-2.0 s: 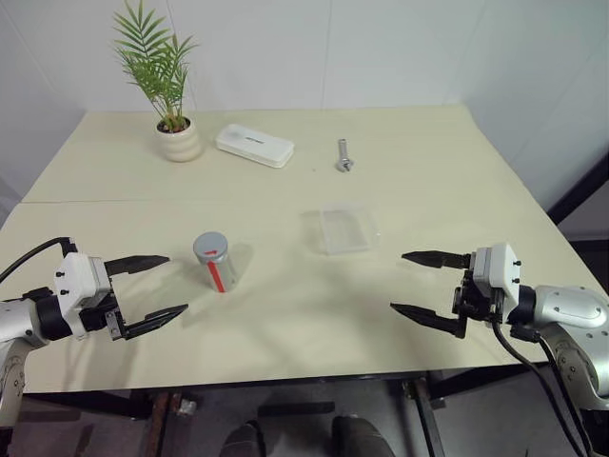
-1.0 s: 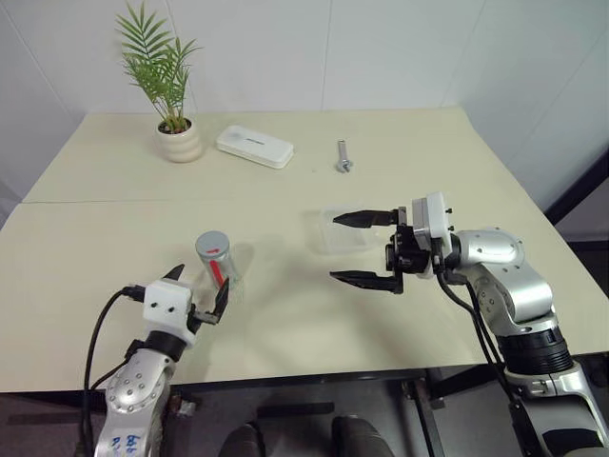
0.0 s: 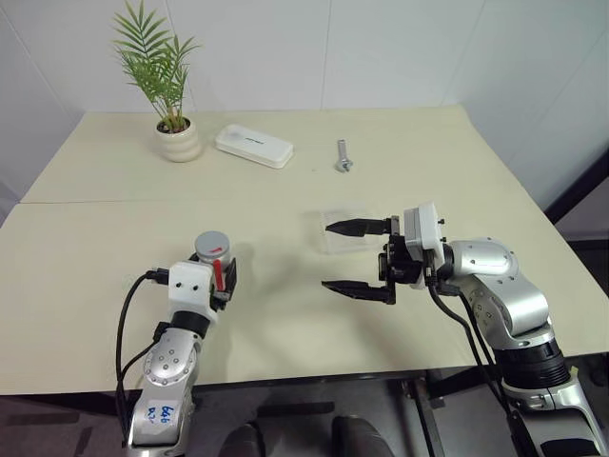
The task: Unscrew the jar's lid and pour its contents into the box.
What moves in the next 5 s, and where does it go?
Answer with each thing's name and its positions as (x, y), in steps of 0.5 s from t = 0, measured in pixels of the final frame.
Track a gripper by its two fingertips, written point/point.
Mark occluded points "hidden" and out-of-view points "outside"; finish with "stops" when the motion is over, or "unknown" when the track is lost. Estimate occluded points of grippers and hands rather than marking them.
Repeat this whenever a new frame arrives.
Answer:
silver jar with red stripe: (219, 266) (216, 270) (207, 270) (207, 271) (205, 272) (205, 272) (227, 268) (256, 262) (282, 261) stops
grey lid with red arrow: (212, 246) (209, 250) (199, 250) (199, 251) (197, 253) (197, 253) (221, 247) (251, 240) (279, 236) stops
left gripper: (201, 248)/(235, 257) (203, 251)/(235, 267) (193, 249)/(228, 270) (188, 258)/(228, 279) (187, 244)/(230, 256) (186, 250)/(229, 260) (213, 245)/(250, 259) (248, 239)/(275, 257) (276, 237)/(296, 258) stops
right gripper: (324, 228)/(321, 283) (323, 229)/(319, 283) (323, 227)/(316, 279) (324, 231)/(319, 285) (324, 235)/(320, 288) (324, 237)/(321, 289) (309, 219)/(300, 268) (291, 197)/(274, 240) (276, 193)/(255, 231) (273, 201)/(252, 237) (268, 213)/(257, 241)

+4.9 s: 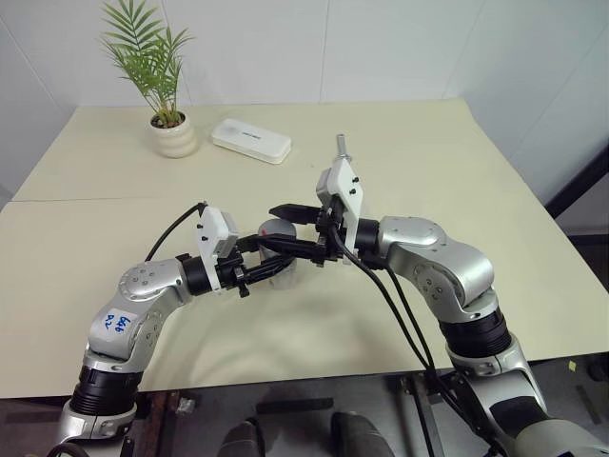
silver jar with red stripe: (281, 260) (282, 270) (276, 269) (274, 268) (273, 266) (270, 262) (270, 265) (269, 264) stops
grey lid with red arrow: (277, 235) (279, 244) (274, 242) (272, 241) (270, 239) (266, 236) (266, 238) (264, 237) (262, 233) stops
left gripper: (274, 236)/(295, 257) (277, 244)/(298, 269) (273, 241)/(292, 271) (271, 241)/(290, 271) (268, 238)/(288, 268) (264, 235)/(285, 265) (264, 237)/(286, 266) (262, 237)/(285, 266) (260, 234)/(282, 262) stops
right gripper: (268, 211)/(257, 239) (265, 219)/(258, 250) (280, 221)/(281, 250) (274, 216)/(275, 256) (259, 213)/(255, 257) (257, 206)/(252, 250) (305, 189)/(301, 226) (264, 201)/(257, 245) (241, 202)/(234, 247) (259, 191)/(255, 235) (286, 178)/(285, 221)

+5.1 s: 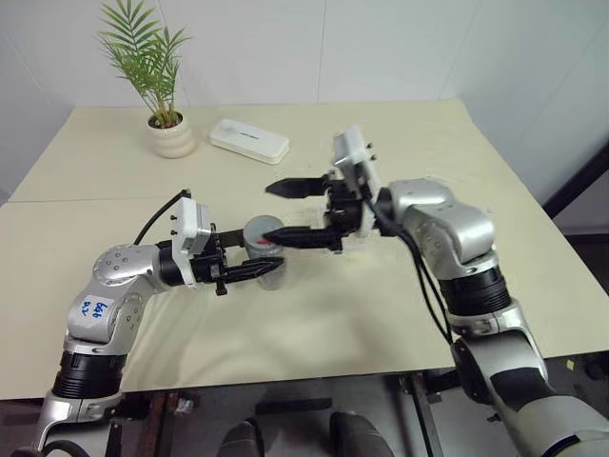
silver jar with red stripe: (268, 260) (272, 258) (271, 256) (272, 257) (272, 259) (273, 260) (273, 260) (272, 261) (273, 260) (274, 258) (278, 250)
grey lid with red arrow: (264, 232) (268, 229) (266, 228) (267, 229) (268, 230) (269, 231) (269, 232) (268, 232) (269, 231) (286, 232) (368, 240)
left gripper: (262, 233)/(285, 260) (266, 231)/(286, 259) (265, 230)/(285, 257) (266, 231)/(286, 258) (266, 232)/(287, 259) (267, 234)/(288, 260) (267, 234)/(288, 261) (267, 235)/(288, 262) (268, 234)/(289, 260) (269, 232)/(290, 258) (272, 227)/(293, 251)
right gripper: (265, 189)/(262, 235) (240, 203)/(234, 250) (260, 203)/(258, 247) (255, 203)/(250, 246) (251, 203)/(243, 246) (248, 200)/(240, 244) (253, 200)/(246, 244) (258, 200)/(252, 244) (252, 208)/(246, 248) (267, 213)/(260, 244) (359, 223)/(344, 243)

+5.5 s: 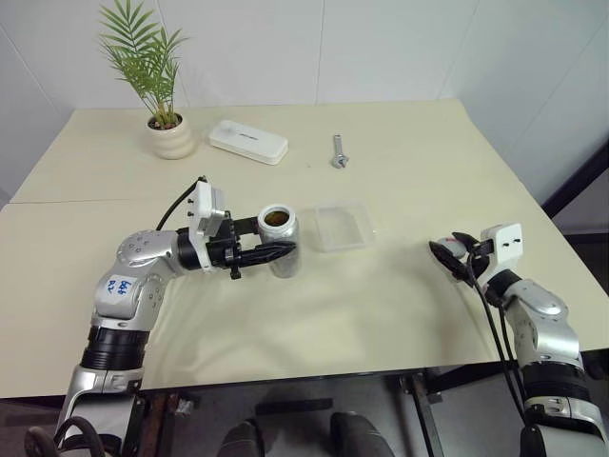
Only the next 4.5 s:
silver jar with red stripe: (282, 243) (305, 215) (330, 187) (355, 158) (364, 160) (303, 142) (165, 195) (113, 236) (101, 247) (98, 252)
grey lid with red arrow: (450, 248) hidden hidden hidden hidden hidden (442, 261) (437, 260) hidden (432, 258)
left gripper: (276, 222)/(297, 245) (303, 201)/(322, 218) (333, 180)/(349, 190) (363, 159)/(376, 162) (371, 163)/(385, 167) (297, 127)/(317, 134) (148, 181)/(178, 185) (93, 224)/(134, 225) (83, 249)/(132, 254) (75, 276)/(125, 287)
right gripper: (452, 232)/(428, 242) (443, 230)/(414, 244) (432, 226)/(400, 245) (420, 223)/(386, 247) (424, 223)/(389, 243) (417, 225)/(385, 248) (402, 223)/(376, 252) (390, 221)/(366, 253) (382, 223)/(361, 256) (380, 229)/(360, 263)

